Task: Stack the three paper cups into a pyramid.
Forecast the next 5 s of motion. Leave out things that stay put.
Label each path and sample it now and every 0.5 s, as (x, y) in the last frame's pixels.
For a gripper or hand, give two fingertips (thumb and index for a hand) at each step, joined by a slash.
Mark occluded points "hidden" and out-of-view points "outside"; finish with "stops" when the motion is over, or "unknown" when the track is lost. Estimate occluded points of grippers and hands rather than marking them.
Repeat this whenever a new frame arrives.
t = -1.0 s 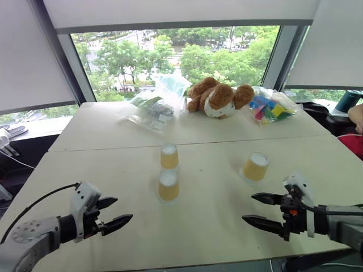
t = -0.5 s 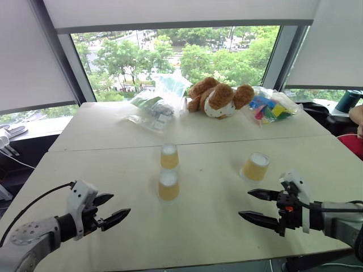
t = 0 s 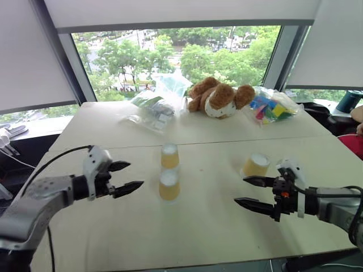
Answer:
yellow and white paper cup: (168, 187) (168, 187) (187, 186) (205, 186) (216, 185) stops
yellow and white paper cup: (170, 158) (170, 158) (170, 158) (170, 158) (170, 158) (170, 158) (170, 158) (171, 158) (174, 161) (187, 176) (193, 186)
left gripper: (131, 164)/(144, 181) (166, 168)/(174, 192) (186, 168)/(192, 191) (206, 167)/(209, 191) (207, 162)/(212, 184) (164, 131)/(174, 147) (167, 136)/(177, 150) (170, 141)/(180, 153) (174, 147)/(184, 158) (187, 160)/(197, 174) (196, 168)/(204, 190)
right gripper: (242, 179)/(234, 199) (236, 181)/(226, 202) (245, 183)/(233, 203) (255, 185)/(239, 204) (259, 184)/(243, 202) (258, 182)/(242, 199) (261, 179)/(244, 195) (265, 176)/(246, 191) (267, 175)/(248, 189) (268, 175)/(250, 189) (269, 176)/(251, 190)
human hand: (359, 131)/(358, 135) (340, 116)/(336, 118) (327, 111)/(324, 109) (314, 106)/(312, 101) (306, 103)/(305, 95) (305, 108)/(299, 99) (310, 105)/(304, 98) (315, 102)/(309, 97) (331, 105)/(323, 102) (340, 126)/(337, 129) (341, 136)/(341, 142)

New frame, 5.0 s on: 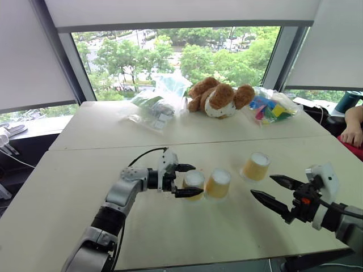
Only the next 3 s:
yellow and white paper cup: (255, 168) (252, 167) (251, 167) (250, 165) (226, 157) (208, 159) (205, 166)
left gripper: (196, 168)/(204, 190) (163, 151)/(171, 170) (152, 168)/(155, 194) (152, 170)/(157, 196) (148, 173)/(154, 198) stops
right gripper: (269, 176)/(251, 190) (287, 162)/(264, 172) (269, 153)/(250, 160) (264, 152)/(246, 158) (236, 141)/(220, 152) (216, 139)/(202, 154) (213, 147)/(200, 162)
human hand: (341, 136)/(341, 142) (338, 135)/(337, 141) (335, 134)/(335, 139) stops

